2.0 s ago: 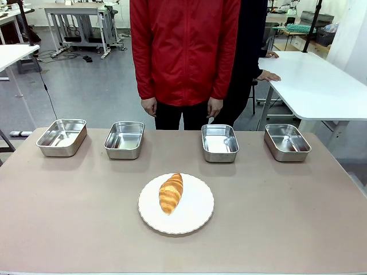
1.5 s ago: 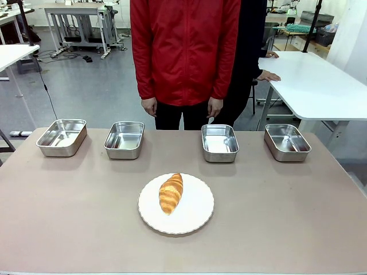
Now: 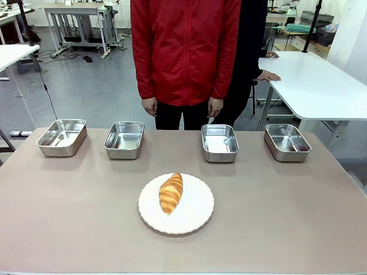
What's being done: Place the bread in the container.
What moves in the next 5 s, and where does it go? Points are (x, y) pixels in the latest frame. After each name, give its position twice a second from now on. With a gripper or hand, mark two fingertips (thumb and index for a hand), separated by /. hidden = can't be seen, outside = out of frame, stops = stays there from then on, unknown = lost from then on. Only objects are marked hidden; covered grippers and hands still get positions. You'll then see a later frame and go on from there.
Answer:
hand on the left: (155, 113)/(156, 117) (128, 111)/(123, 115) (101, 109)/(90, 114) (91, 110)/(78, 118) stops
hand on the right: (209, 113)/(207, 117) (209, 113)/(207, 117) (209, 113)/(207, 117) (214, 113)/(212, 117) (226, 110)/(224, 114) (225, 111)/(222, 115) (215, 113)/(213, 117) (207, 114)/(204, 118) stops
robot's left gripper: outside outside outside outside outside outside outside (32, 68)/(24, 62) (105, 127)/(90, 120) (121, 142)/(103, 135) (136, 152)/(116, 145)

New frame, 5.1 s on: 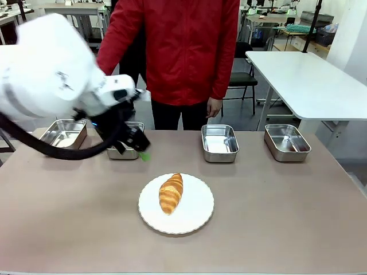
croissant: (171, 193) (171, 193) (171, 193) (171, 193) (172, 194) (173, 194) (173, 194) (173, 194) (168, 188) (145, 164) (121, 140)
robot's left gripper: (146, 158)/(124, 152) (180, 187)/(153, 178) (185, 191)/(158, 182) (183, 193)/(155, 186) (187, 197)/(159, 191) (190, 200)/(162, 193) (185, 202)/(161, 196) (181, 201)/(167, 197) (182, 200)/(166, 197) (180, 180)/(165, 177) (137, 133)/(122, 129)

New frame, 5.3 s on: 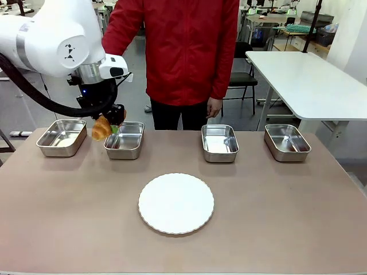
croissant: (107, 125) (89, 123) (71, 121) (53, 119) (56, 122) (61, 128) (63, 130) (65, 134) (68, 139) stops
hand on the left: (89, 109)/(80, 119) (89, 109)/(80, 119) (89, 108)/(80, 119) (89, 108)/(80, 119) (89, 108)/(80, 119) (89, 108)/(80, 119) (89, 108)/(80, 119) (89, 108)/(80, 119) (89, 108)/(79, 119) (89, 108)/(79, 119) (131, 110)/(127, 115)
robot's left gripper: (115, 132)/(101, 127) (120, 132)/(107, 127) (75, 117)/(60, 114) (59, 126)/(46, 123) (62, 130)/(49, 127) (67, 135)/(54, 133) (71, 134)/(53, 131) (71, 132)/(52, 129) (70, 128)/(48, 124) stops

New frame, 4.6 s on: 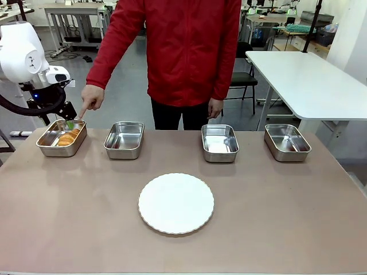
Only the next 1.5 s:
hand on the left: (89, 108)/(79, 119) (142, 110)/(139, 114) (155, 111)/(154, 114) (154, 111)/(153, 114)
robot's left gripper: (70, 128)/(49, 125) (70, 126)/(49, 123) (58, 122)/(34, 119) (35, 134)/(6, 131)

